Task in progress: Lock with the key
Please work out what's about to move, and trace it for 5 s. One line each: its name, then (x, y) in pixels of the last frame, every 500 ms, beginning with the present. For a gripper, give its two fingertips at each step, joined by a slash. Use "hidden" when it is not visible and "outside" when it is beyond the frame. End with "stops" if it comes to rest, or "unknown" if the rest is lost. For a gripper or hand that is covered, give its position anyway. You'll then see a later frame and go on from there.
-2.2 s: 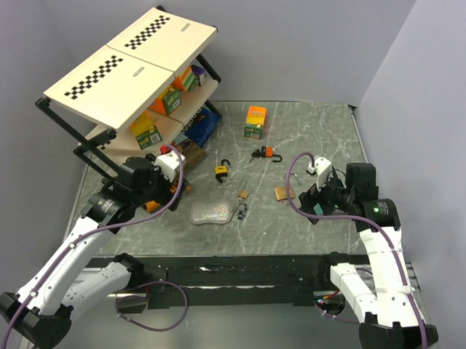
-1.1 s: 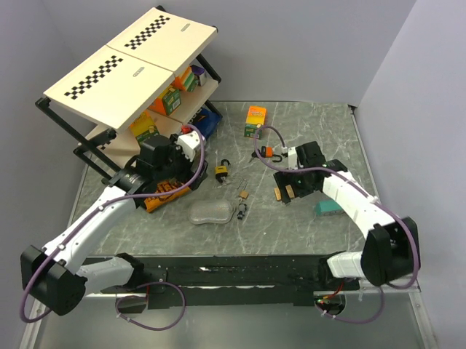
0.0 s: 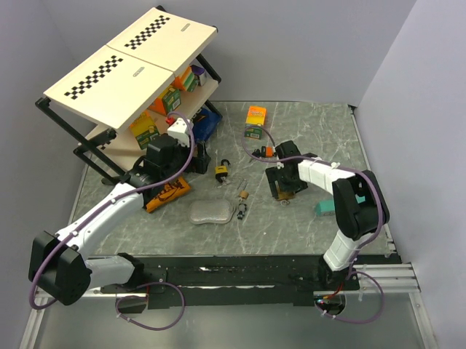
large brass padlock: (285, 189) (285, 189) (285, 191) (277, 191) (268, 197) (260, 207) (255, 209) (253, 205) (251, 193) (254, 183) (257, 178)
silver keys on ring: (285, 202) (286, 202) (287, 203) hidden hidden hidden hidden hidden (268, 196) (272, 186) (275, 182)
robot's left gripper: (186, 152)/(209, 158) (186, 152)/(209, 157) (190, 154)/(212, 163) (201, 164)/(217, 181) (222, 179)/(225, 204) (240, 187)/(238, 210) (243, 198)/(243, 201) (239, 202)/(239, 203) (236, 191)/(237, 191) (240, 184)/(240, 185) (242, 180)/(242, 181)
robot's right gripper: (276, 196)/(296, 191) (276, 196)/(294, 192) (277, 198)/(292, 193) (274, 198)/(286, 188) (273, 212)/(277, 197) (265, 221)/(265, 205) (262, 224)/(261, 206) (260, 217)/(262, 194) (271, 198)/(280, 171) (268, 202)/(273, 173) (262, 192)/(264, 173)

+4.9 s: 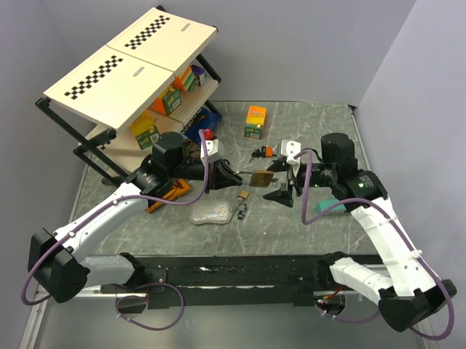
large brass padlock: (257, 178) (257, 179) (257, 180) (257, 182) (256, 180) (256, 178) (251, 171) (250, 170) (249, 172) (248, 176) (248, 178)
silver keys on ring: (275, 182) hidden hidden hidden hidden hidden hidden hidden (264, 180) (263, 184) (262, 186)
robot's left gripper: (242, 180)/(242, 181) (242, 181)/(242, 181) (242, 183)/(242, 183) (243, 183)/(243, 184) (245, 182)/(245, 183) (245, 181)/(246, 182) (247, 173)/(247, 174) (246, 167)/(246, 168) (242, 169)/(242, 170) (240, 173)/(240, 174) (240, 174)/(240, 175)
robot's right gripper: (263, 196)/(267, 170) (259, 190)/(260, 179) (259, 188)/(259, 182) (257, 191)/(258, 186) (256, 188)/(257, 183) (255, 187)/(255, 182) (248, 181)/(248, 176) (248, 181)/(248, 175) (260, 188)/(260, 168) (261, 193)/(261, 179) (260, 189)/(261, 184)

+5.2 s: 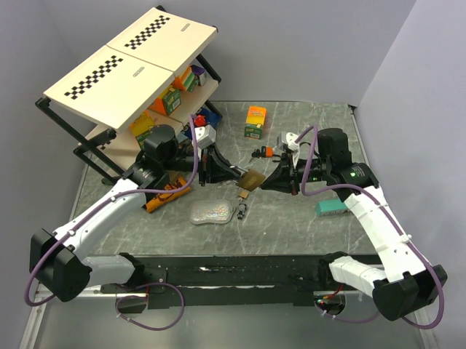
large brass padlock: (248, 178) (243, 168) (241, 165) (240, 166) (239, 168) (239, 170) (242, 172) (244, 172) stops
silver keys on ring: (262, 187) (282, 176) (314, 166) (342, 161) (342, 159) stops
robot's left gripper: (240, 174)/(240, 175) (235, 166)/(235, 167) (234, 163)/(234, 164) (234, 164)/(234, 164) (233, 166)/(234, 166) (233, 166)/(233, 167) (237, 170)/(237, 170) (240, 166)/(240, 166) stops
robot's right gripper: (261, 186)/(261, 186) (274, 184)/(274, 184) (324, 169)/(324, 169) (344, 163)/(344, 163) (345, 158)/(345, 158) (335, 156)/(346, 157) (297, 149)/(315, 136) (247, 180)/(258, 155) (241, 179)/(252, 154) (239, 183)/(248, 158) (240, 179)/(248, 160)

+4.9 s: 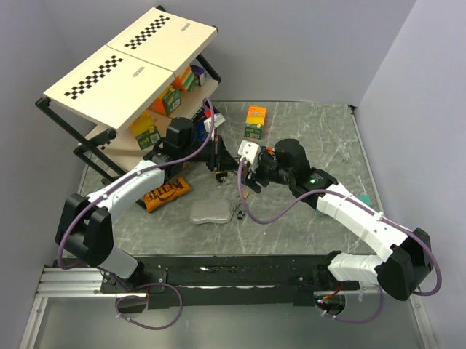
large brass padlock: (245, 170) (259, 167) (313, 161) (323, 158) (323, 156) (324, 156) (324, 156) hidden (324, 156) stops
black-headed keys: hidden hidden (256, 154) (256, 154) (256, 154) (256, 154) (256, 154) (256, 154) (256, 154) (256, 158) (264, 146)
robot's left gripper: (242, 167)/(242, 168) (237, 160)/(244, 166) (222, 143)/(237, 155) (217, 141)/(233, 154) (215, 141)/(232, 153) (215, 142)/(232, 155) (218, 147)/(229, 164) (217, 148)/(227, 164) (214, 147)/(225, 164) (213, 147)/(224, 163) (217, 154)/(229, 167)
robot's right gripper: (240, 180)/(247, 161) (251, 179)/(260, 162) (306, 167)/(321, 162) (314, 160)/(329, 158) (315, 158)/(331, 157) (312, 150)/(331, 148) (273, 146)/(284, 131) (265, 157)/(270, 141) (263, 161)/(265, 147) (265, 162)/(267, 153) (266, 147)/(273, 144)

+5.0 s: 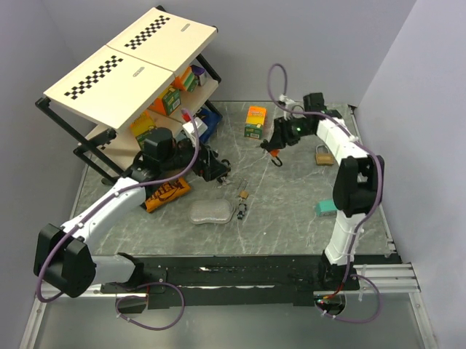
orange padlock: (275, 155) (273, 161) (271, 157) (269, 153) (266, 156) (260, 169) (260, 186) (261, 194) (260, 193) (259, 181) (259, 179)
black-headed keys: (264, 145) hidden hidden hidden hidden (274, 163) (277, 186) (277, 193) hidden (282, 189) hidden
robot's left gripper: (218, 155)/(230, 168) (241, 164)/(257, 174) (254, 166)/(270, 173) (263, 161)/(271, 164) (265, 163)/(266, 163) (254, 174)/(254, 174) (253, 197)/(253, 197) (255, 200)/(255, 200) (255, 200)/(255, 201) (241, 180)/(242, 193) (245, 181)/(246, 194)
robot's right gripper: (267, 148)/(274, 145) (271, 150)/(280, 155) (269, 143)/(278, 151) (267, 143)/(275, 152) (265, 139)/(277, 152) (283, 135)/(296, 139) (277, 188)/(279, 164) (269, 203)/(267, 185) (265, 200)/(264, 193) (264, 187)/(264, 181) (263, 185)/(262, 178)

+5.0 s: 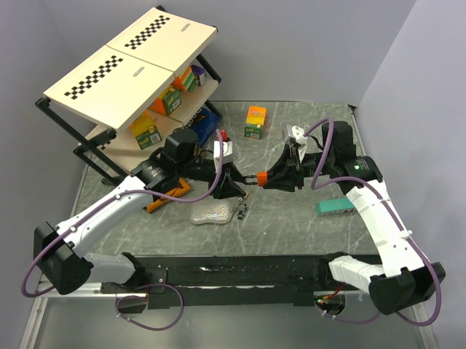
orange padlock: (259, 179) (258, 181) (257, 182) (255, 186) (255, 188) (254, 189) (253, 188) (253, 189) (251, 191) (247, 191) (243, 192)
black-headed keys: hidden (282, 187) hidden hidden hidden (272, 194) (272, 190) (272, 191) (273, 192) (280, 178) (287, 165)
robot's left gripper: (245, 181)/(246, 193) (248, 184)/(248, 191) (248, 189)/(248, 189) (249, 192)/(249, 193) (250, 195)/(250, 195) (248, 194)/(248, 195) (245, 194)/(245, 195) (245, 194)/(245, 195) (240, 195)/(240, 195) (233, 197)/(233, 198) (232, 197)/(232, 198)
robot's right gripper: (263, 185)/(262, 178) (262, 187)/(261, 180) (260, 189)/(259, 181) (257, 191)/(256, 184) (255, 194)/(254, 187) (259, 196)/(258, 183) (271, 196)/(270, 184) (269, 190)/(269, 185) (275, 186)/(275, 186) (295, 166)/(295, 166) (297, 156)/(297, 156)

